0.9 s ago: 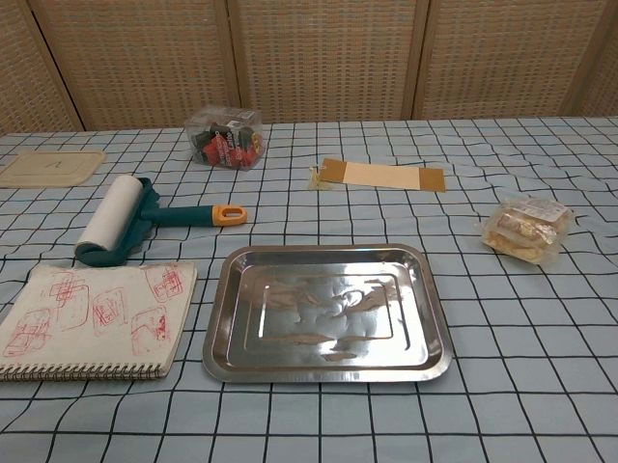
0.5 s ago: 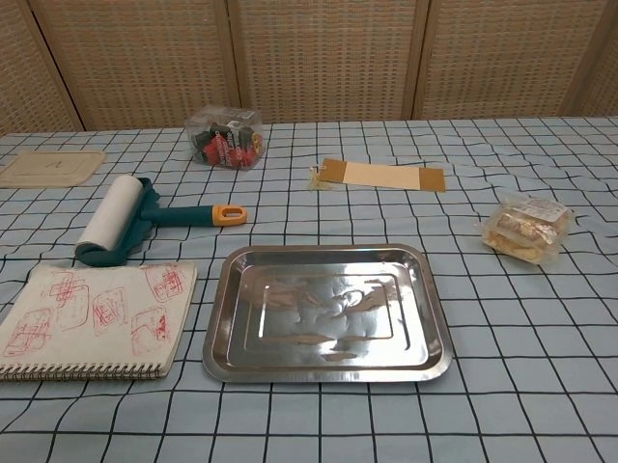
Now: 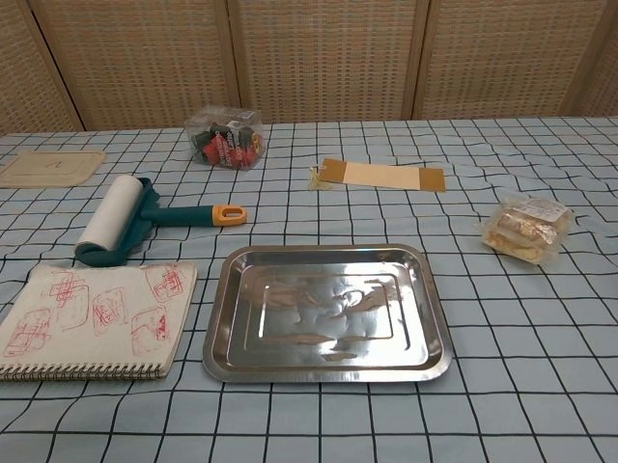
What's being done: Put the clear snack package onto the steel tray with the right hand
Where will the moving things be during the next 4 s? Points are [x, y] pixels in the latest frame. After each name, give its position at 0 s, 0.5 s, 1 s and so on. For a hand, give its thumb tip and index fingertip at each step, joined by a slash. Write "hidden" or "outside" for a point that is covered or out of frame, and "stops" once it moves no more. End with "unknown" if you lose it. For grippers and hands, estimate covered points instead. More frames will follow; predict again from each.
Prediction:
clear snack package: [527, 230] [527, 230] [527, 230] [527, 231] [491, 226] [403, 229] [332, 287] [336, 307] [336, 307]
right robot hand: outside [616, 227]/[580, 139] [578, 260]/[535, 179] [554, 261]/[517, 204] [518, 243]/[494, 196] [435, 245]/[405, 188] [380, 270]/[346, 191] [462, 225]/[419, 123] outside

